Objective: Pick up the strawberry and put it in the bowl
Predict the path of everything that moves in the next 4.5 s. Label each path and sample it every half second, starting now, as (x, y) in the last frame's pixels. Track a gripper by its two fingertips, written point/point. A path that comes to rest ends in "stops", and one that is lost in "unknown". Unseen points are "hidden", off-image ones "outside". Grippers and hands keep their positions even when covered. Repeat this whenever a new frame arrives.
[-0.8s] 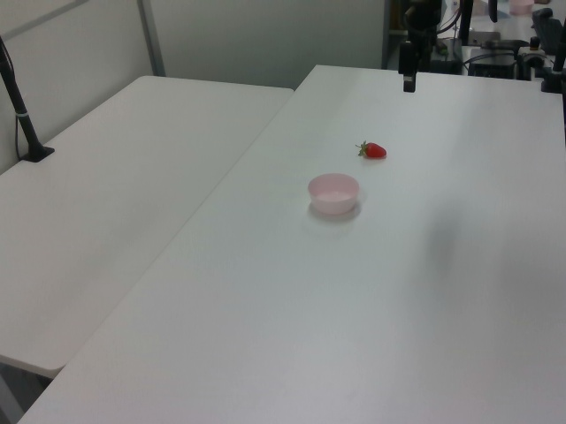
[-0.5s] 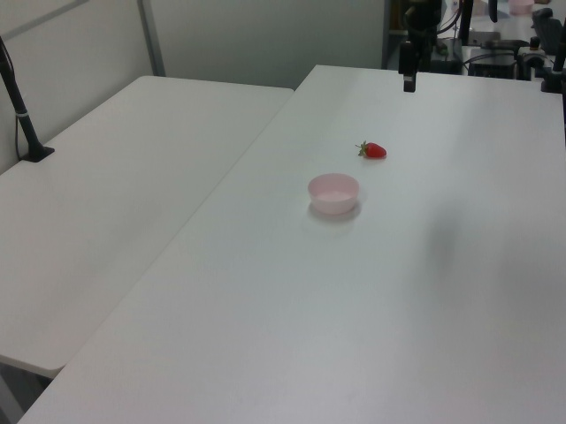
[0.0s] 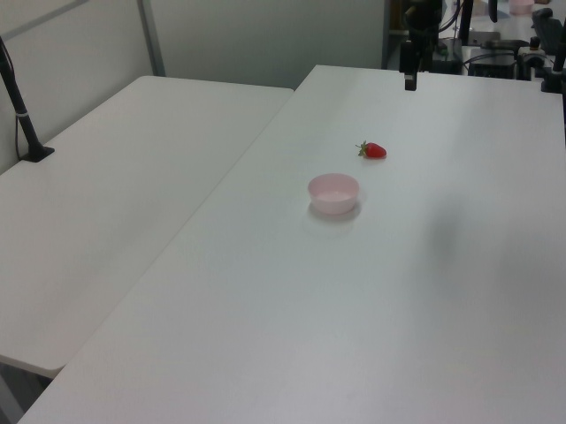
red strawberry: (373, 151) (373, 151) (373, 151) (373, 151) (371, 147) (358, 147) (346, 158) (341, 182) (339, 197) (339, 197)
robot gripper: (410, 89)/(425, 70) (402, 92)/(419, 74) (385, 129)/(399, 111) (373, 153)/(384, 137) (366, 153)/(374, 142) (352, 152)/(360, 143) (339, 165)/(347, 155) (333, 185)/(344, 170) (329, 183)/(342, 161) (371, 110)/(390, 90)

